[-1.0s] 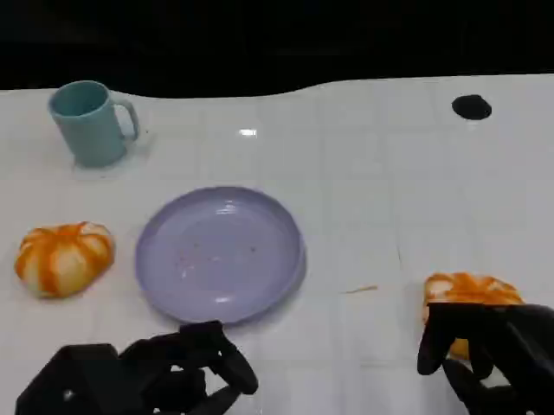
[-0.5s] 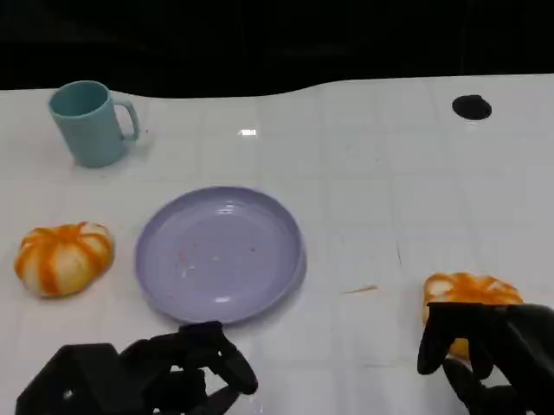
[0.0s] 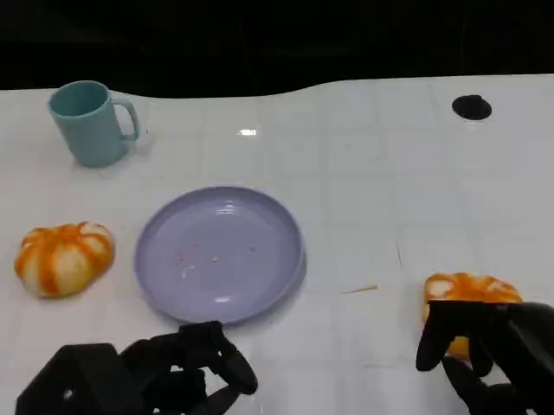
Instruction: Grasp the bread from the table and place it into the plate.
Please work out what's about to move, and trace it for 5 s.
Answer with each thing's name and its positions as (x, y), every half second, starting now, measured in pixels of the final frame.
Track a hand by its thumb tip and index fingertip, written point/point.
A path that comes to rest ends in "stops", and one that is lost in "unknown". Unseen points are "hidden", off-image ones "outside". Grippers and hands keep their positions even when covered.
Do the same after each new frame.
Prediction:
orange-striped bread bun: (473, 315) (473, 315) (473, 315) (473, 315) (464, 307) (450, 294) (425, 280) (359, 264) (292, 247) (242, 248) (224, 276)
left robot hand: (236, 390)/(253, 390) (235, 389)/(252, 389) (235, 388)/(252, 388) (237, 386)/(253, 387) (239, 385)/(255, 386) (242, 386)/(257, 387) (245, 387)/(261, 388) (254, 392)/(270, 393) (262, 397)/(279, 398) (268, 400)/(285, 401) (267, 400)/(283, 401)
right robot hand: (445, 359)/(422, 367) (452, 335)/(419, 311) (463, 359)/(434, 274) (466, 365)/(440, 266) (453, 352)/(432, 269) (434, 335)/(420, 267) (406, 317)/(397, 262) (343, 300)/(331, 247) (281, 283)/(265, 232) (236, 278)/(214, 222) (225, 290)/(197, 216)

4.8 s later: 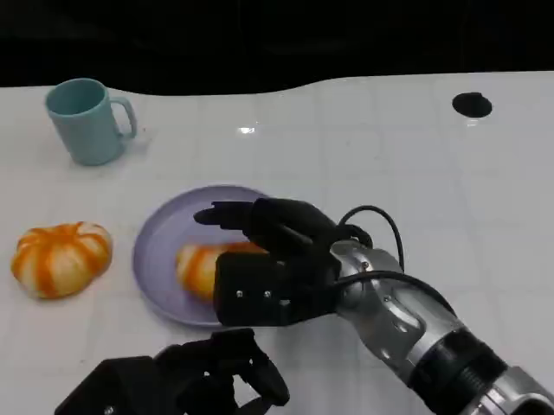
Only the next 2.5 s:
left robot hand: (268, 400)/(285, 402) (264, 399)/(280, 400) (261, 396)/(277, 397) (258, 393)/(273, 394) (254, 392)/(270, 393) (252, 391)/(267, 392)
right robot hand: (225, 286)/(195, 217) (226, 296)/(199, 215) (286, 322)/(253, 245) (353, 335)/(321, 293) (412, 338)/(388, 347) (432, 349)/(409, 361)

